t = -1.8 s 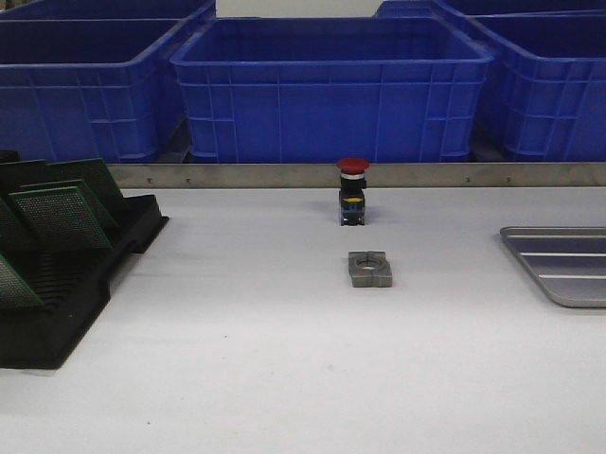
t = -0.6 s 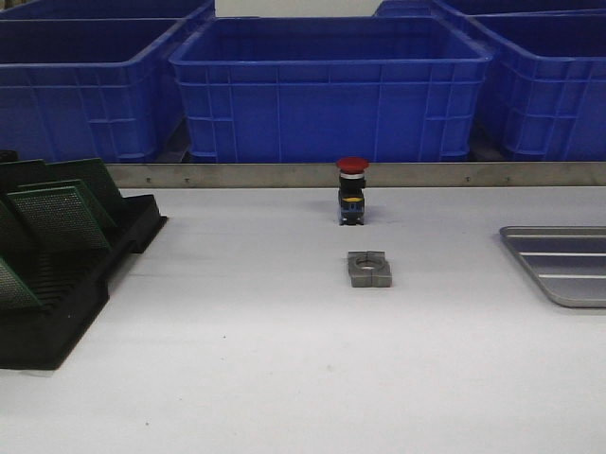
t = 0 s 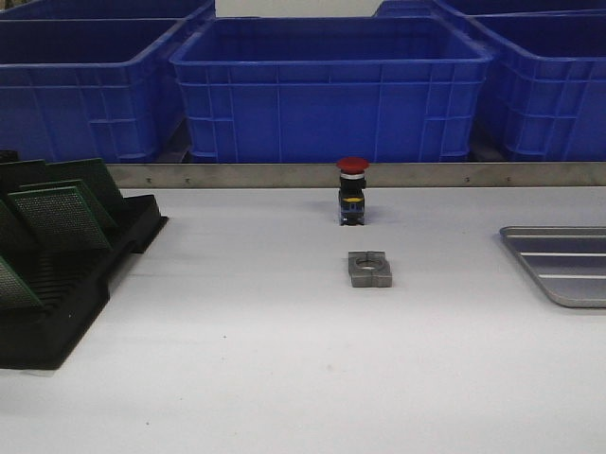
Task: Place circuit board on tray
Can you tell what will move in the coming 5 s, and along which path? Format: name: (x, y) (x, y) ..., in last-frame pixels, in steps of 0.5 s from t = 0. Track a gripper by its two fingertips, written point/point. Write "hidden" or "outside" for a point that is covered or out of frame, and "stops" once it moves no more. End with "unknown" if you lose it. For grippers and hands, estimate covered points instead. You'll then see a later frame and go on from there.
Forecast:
green perforated circuit board: (8, 282) (8, 282) (8, 282) (8, 282) (7, 242) (11, 191) (36, 132) (87, 87) (118, 69) stops
robot's left gripper: outside outside outside outside outside outside outside (66, 58)/(65, 59) (94, 28)/(93, 29) stops

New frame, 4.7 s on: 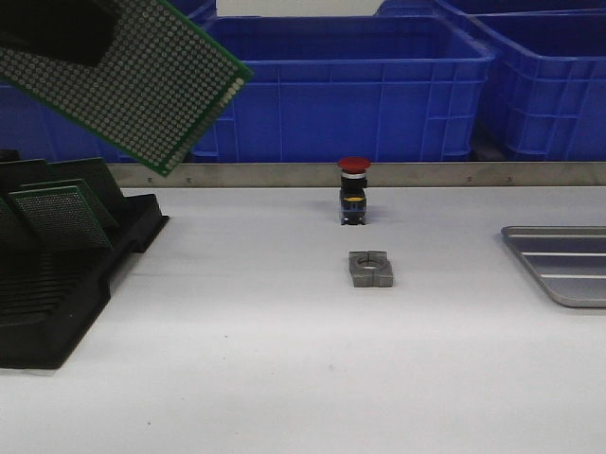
green perforated circuit board: (120, 67) (120, 67) (120, 67) (120, 67) (118, 66) (188, 70) (276, 74) (424, 101) (544, 203) (562, 244) (562, 257)
robot's left gripper: (94, 28)/(93, 29) (94, 28)/(93, 29) (94, 28)/(93, 29) (94, 28)/(93, 29) (94, 28)/(93, 29) (95, 28)/(91, 33) (102, 7)/(96, 34) (101, 4)/(98, 31) (101, 4)/(98, 31) (101, 4)/(98, 31) (46, 27)/(49, 67)
robot's right gripper: outside outside (565, 105)/(585, 86) (267, 108)/(307, 71) (165, 95)/(195, 76) (180, 99)/(181, 98) (204, 99)/(205, 98) (453, 106)/(454, 106) (572, 222)/(573, 222) (569, 240)/(593, 245) (570, 191)/outside

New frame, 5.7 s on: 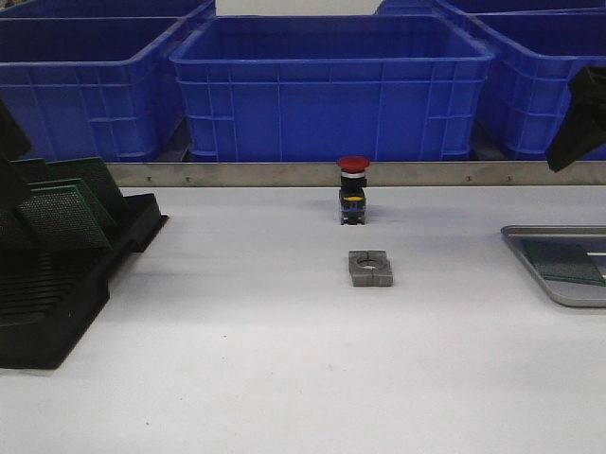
green perforated circuit board: (60, 219) (60, 219) (59, 220) (52, 203) (106, 166) (194, 142) (241, 131) (254, 127) (261, 122) (378, 149) (488, 189)
robot's left gripper: (12, 151)/(12, 185) (42, 197)/(31, 233) (47, 211)/(42, 230) (45, 206)/(45, 207) (64, 148)/(63, 149) (184, 139)/(184, 140) (218, 124)/(218, 124) (232, 118)/(232, 119) (233, 113)/(231, 120) (232, 88)/(233, 121) (232, 88)/(233, 121)
robot's right gripper: (575, 155)/outside (575, 155)/outside (574, 156)/outside (574, 154)/outside (570, 58)/outside (427, 56)/(464, 47) (334, 91)/(364, 65) (307, 139)/(327, 124) (308, 143)/(308, 142) (399, 145)/(400, 144) (549, 235)/(549, 236)

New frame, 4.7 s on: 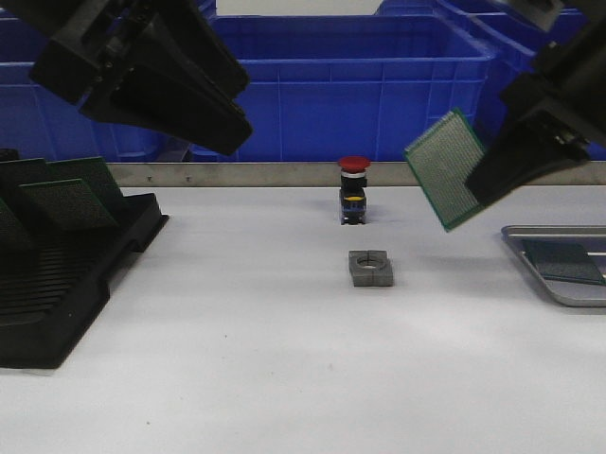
green perforated circuit board: (453, 170) (512, 202) (555, 220) (572, 246) (573, 255) stops
robot's left gripper: (232, 88)/(233, 121) (232, 88)/(233, 121) (232, 88)/(233, 121) (233, 89)/(233, 120) (228, 89)/(230, 118) outside outside outside outside stops
robot's right gripper: (475, 175)/(476, 175) (569, 244)/(569, 244) (582, 240)/(583, 240) (602, 236)/outside (592, 193)/outside outside outside outside outside stops

